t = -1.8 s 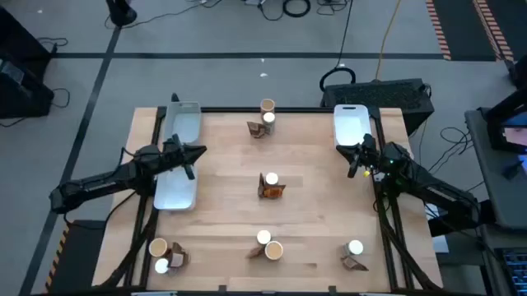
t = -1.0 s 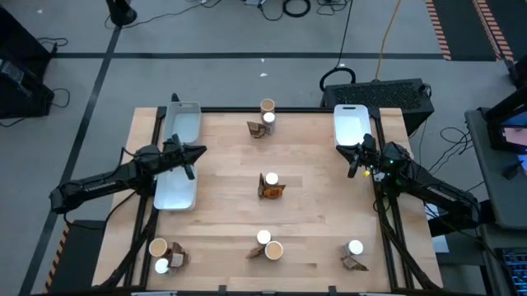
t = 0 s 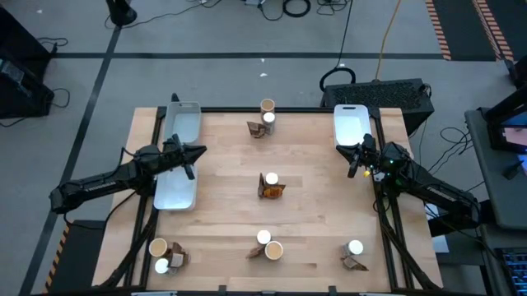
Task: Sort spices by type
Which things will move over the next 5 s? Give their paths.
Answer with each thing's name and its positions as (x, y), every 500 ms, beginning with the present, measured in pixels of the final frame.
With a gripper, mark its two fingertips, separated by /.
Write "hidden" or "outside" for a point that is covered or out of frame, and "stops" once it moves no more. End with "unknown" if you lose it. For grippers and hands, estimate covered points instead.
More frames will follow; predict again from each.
robot's left gripper: (207, 148)/(207, 149) (207, 148)/(207, 149) (207, 148)/(207, 149) (207, 148)/(207, 149) (207, 148)/(207, 149) (204, 142)/(205, 144) (210, 157)/(210, 159) (217, 170)/(217, 172) (218, 167)/(219, 169) (225, 164)/(225, 168) (227, 159)/(229, 172)
robot's right gripper: (336, 147)/(336, 147) (336, 147)/(336, 147) (336, 147)/(336, 147) (336, 143)/(336, 143) (340, 134)/(340, 134) (334, 129)/(334, 128) (306, 133)/(307, 129) (281, 168)/(281, 162) (276, 181)/(275, 176) (273, 175)/(272, 166) (271, 178)/(271, 166)

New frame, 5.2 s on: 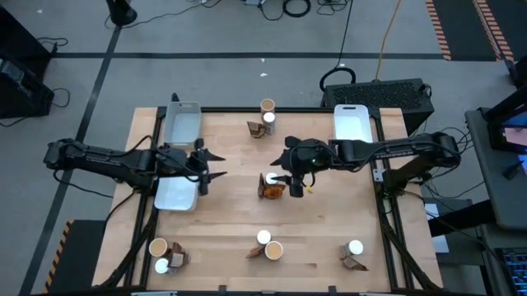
robot's left gripper: (226, 160)/(227, 173) (221, 154)/(223, 167) (221, 150)/(222, 164) (218, 127)/(222, 140) (219, 135)/(222, 148) stops
robot's right gripper: (271, 179)/(271, 168) (266, 167)/(269, 155) (274, 130)/(279, 120) (273, 104)/(278, 96) (262, 95)/(269, 89) (261, 103)/(270, 96) (261, 108)/(271, 99) (262, 107)/(273, 99) (262, 112)/(272, 104) stops

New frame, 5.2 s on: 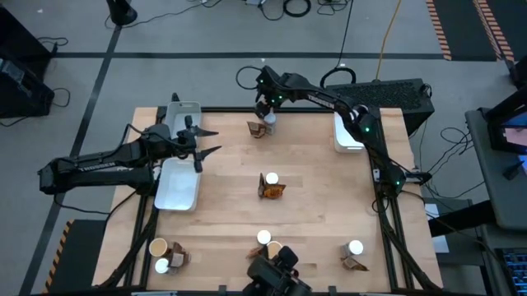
spice jar with tan lid: (268, 110) (275, 105) (303, 106) (332, 113) (336, 114) (339, 115) (342, 115) stops
robot's left gripper: (219, 133)/(222, 146) (219, 133)/(221, 146) (219, 134)/(221, 147) (218, 136)/(221, 148) (218, 135)/(221, 147) (218, 134)/(221, 147) (218, 134)/(221, 147) (218, 134)/(221, 147) (219, 134)/(221, 147) (221, 141)/(222, 154) (223, 156)/(221, 170)
robot's right gripper: (261, 109)/(270, 102) (269, 98)/(279, 91) (299, 98)/(309, 90) (335, 111)/(346, 105) (341, 115)/(351, 109) (340, 116)/(349, 109) (339, 117)/(347, 109) (339, 118)/(348, 109) (342, 111)/(353, 102) (325, 121)/(334, 110) (305, 158)/(311, 145)

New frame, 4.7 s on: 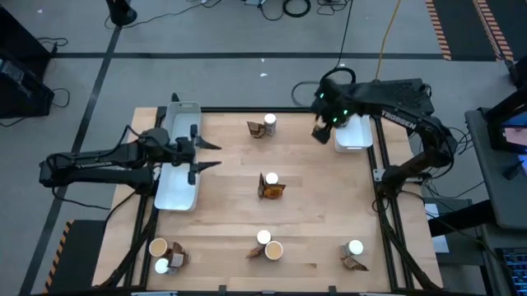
robot's left gripper: (222, 149)/(222, 163) (223, 160)/(221, 174) (222, 166)/(219, 180) (221, 177)/(216, 191) (219, 184)/(214, 198) stops
robot's right gripper: (314, 136)/(322, 124) (298, 173)/(304, 159) (275, 228)/(274, 210) (260, 262)/(256, 242) (268, 264)/(265, 244) (271, 264)/(272, 243) (270, 260)/(272, 240) stops

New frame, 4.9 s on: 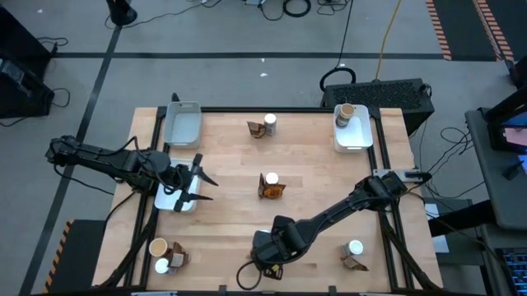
spice jar with tan lid: hidden hidden hidden hidden hidden hidden (358, 118) (356, 121) (349, 124) (346, 125) (344, 126)
robot's left gripper: (219, 186)/(213, 200) (219, 186)/(213, 200) (218, 186)/(213, 199) (222, 180)/(219, 194) (228, 167)/(228, 180) (223, 143)/(226, 156) (224, 147)/(225, 160) stops
robot's right gripper: (270, 257)/(274, 242) (278, 249)/(282, 233) (289, 212)/(295, 197) (304, 164)/(312, 151) (337, 141)/(348, 132) (346, 124)/(357, 115) (354, 117)/(366, 110) (352, 118)/(364, 112) (343, 121)/(354, 115) (339, 125)/(350, 119) (339, 124)/(349, 118)

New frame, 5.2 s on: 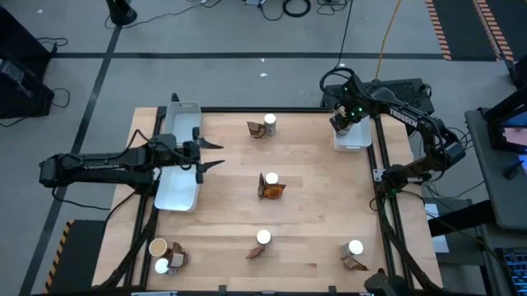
robot's left gripper: (224, 148)/(225, 161) (224, 148)/(225, 160) (224, 147)/(225, 160) (224, 148)/(225, 161) (224, 170)/(222, 182) (209, 190)/(208, 202) (181, 213)/(179, 225) (158, 233)/(157, 246) (156, 241)/(154, 255) (156, 237)/(154, 251) (157, 234)/(155, 254)
robot's right gripper: (339, 124)/(349, 118) (338, 124)/(351, 118) (337, 122)/(350, 115) (329, 114)/(341, 106) (292, 143)/(299, 129) (268, 184)/(270, 165) (248, 210)/(246, 191) (241, 222)/(238, 201) (241, 225)/(239, 204) stops

